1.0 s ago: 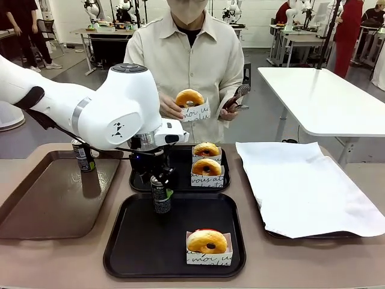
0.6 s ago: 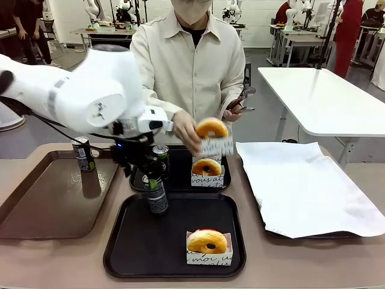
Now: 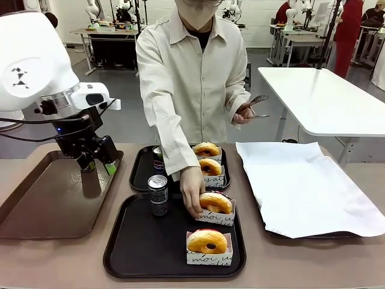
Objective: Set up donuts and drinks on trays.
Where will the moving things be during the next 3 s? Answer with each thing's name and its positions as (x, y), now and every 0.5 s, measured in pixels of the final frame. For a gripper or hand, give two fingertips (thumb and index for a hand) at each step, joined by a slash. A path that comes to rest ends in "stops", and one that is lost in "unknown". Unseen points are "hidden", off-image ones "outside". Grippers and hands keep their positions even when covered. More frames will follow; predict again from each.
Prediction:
metal tongs: (251, 109) (243, 107) (233, 105) (221, 104) (219, 106) (228, 109) (235, 114)
hand on the left: (203, 192)/(202, 212) (189, 140)/(183, 151) (176, 111)/(168, 117) (165, 117)/(158, 123) (163, 120)/(156, 125) (170, 123)/(163, 127) (174, 123)/(167, 127)
hand on the right: (250, 108)/(240, 117) (243, 108)/(232, 117) (234, 107)/(222, 116) (222, 106)/(212, 114) (221, 108)/(210, 117) (229, 111)/(218, 119) (235, 113)/(224, 121)
robot's left gripper: (112, 173)/(88, 168) (108, 172)/(83, 168) (108, 172)/(83, 168) (97, 152)/(80, 160) (28, 130)/(26, 153) outside outside

